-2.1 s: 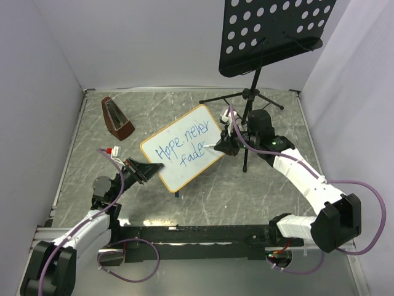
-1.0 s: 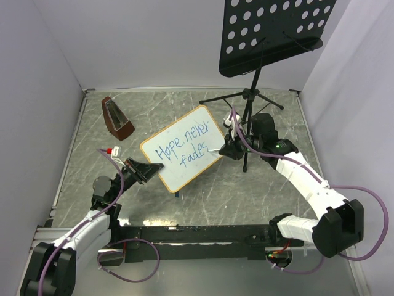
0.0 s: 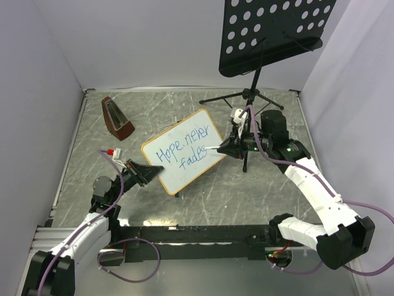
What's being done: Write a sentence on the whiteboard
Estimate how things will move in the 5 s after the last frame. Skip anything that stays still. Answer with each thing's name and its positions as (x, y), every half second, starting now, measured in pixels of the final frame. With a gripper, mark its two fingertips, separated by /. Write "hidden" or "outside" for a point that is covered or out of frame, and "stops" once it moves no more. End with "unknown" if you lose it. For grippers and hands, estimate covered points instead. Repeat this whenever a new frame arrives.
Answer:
yellow-framed whiteboard: (184, 152) (184, 147) (180, 125) (177, 122) (177, 127) (176, 127) (176, 126) (173, 128) stops
white marker pen: (218, 147) (221, 149) (222, 154) stops
robot's left gripper: (162, 166)/(162, 166) (163, 159)/(163, 159) (160, 138)/(160, 138) (156, 131)/(156, 131) (154, 134)/(154, 135) (151, 137)/(152, 137) (150, 136)/(151, 136) (149, 141)/(150, 141) (144, 141)/(149, 142) (131, 135)/(144, 135) (124, 144)/(138, 140)
robot's right gripper: (218, 149)/(218, 147) (222, 150)/(223, 148) (222, 155)/(223, 153) stops

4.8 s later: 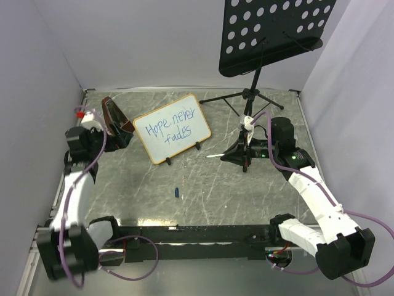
white marker pen: (220, 155) (220, 155) (220, 155) (220, 155) (220, 155) (221, 154) (218, 159) (214, 164) (210, 171) (207, 174) (207, 176)
robot's left gripper: (115, 137)/(132, 134) (159, 175)/(169, 172) (177, 196)/(186, 196) (172, 195)/(180, 195) (173, 192)/(178, 193) (171, 195)/(173, 195) (177, 187)/(179, 188) (187, 184)/(188, 186) (190, 183)/(191, 185) stops
robot's right gripper: (221, 157)/(221, 155) (221, 156)/(222, 155) (221, 156)/(222, 155) (221, 156)/(222, 155) (222, 156)/(222, 154) (223, 155)/(223, 153) (221, 156)/(221, 155) (215, 165)/(216, 164) (212, 171)/(213, 171) (210, 174)/(210, 173) (210, 175)/(210, 174)

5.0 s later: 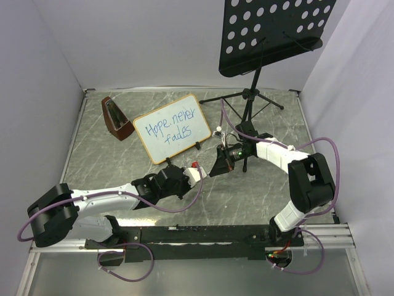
white marker pen: (207, 176) (206, 177) (205, 179) (204, 181) (202, 181) (200, 183) (199, 184) hidden hidden hidden hidden
robot's left gripper: (193, 183)/(194, 184) (194, 182)/(195, 184) (198, 182)/(199, 184) (198, 182)/(199, 184) (198, 181)/(199, 182) (202, 177)/(203, 178) (189, 157)/(203, 175) (187, 176)/(200, 192) (187, 174)/(198, 187) (193, 181)/(194, 182) (194, 180)/(195, 181)
robot's right gripper: (210, 175)/(210, 174) (208, 177)/(209, 176) (206, 179)/(206, 178) (205, 179)/(206, 179) (204, 179)/(205, 178) (203, 179)/(204, 178) (200, 182)/(200, 182) (201, 179)/(202, 179) (202, 177)/(202, 177) stops

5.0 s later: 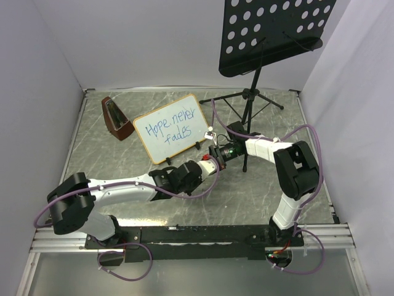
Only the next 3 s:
robot's left gripper: (194, 180)/(195, 181) (195, 180)/(195, 181) (196, 186)/(197, 187) (193, 197)/(194, 198) (184, 193)/(197, 200) (152, 151)/(171, 156) (129, 129)/(152, 130)
robot's right gripper: (202, 176)/(202, 176) (202, 176)/(202, 176) (203, 177)/(204, 176) (208, 170)/(211, 169) (210, 170)/(214, 166) (240, 173)/(249, 161) (282, 131)/(307, 130)

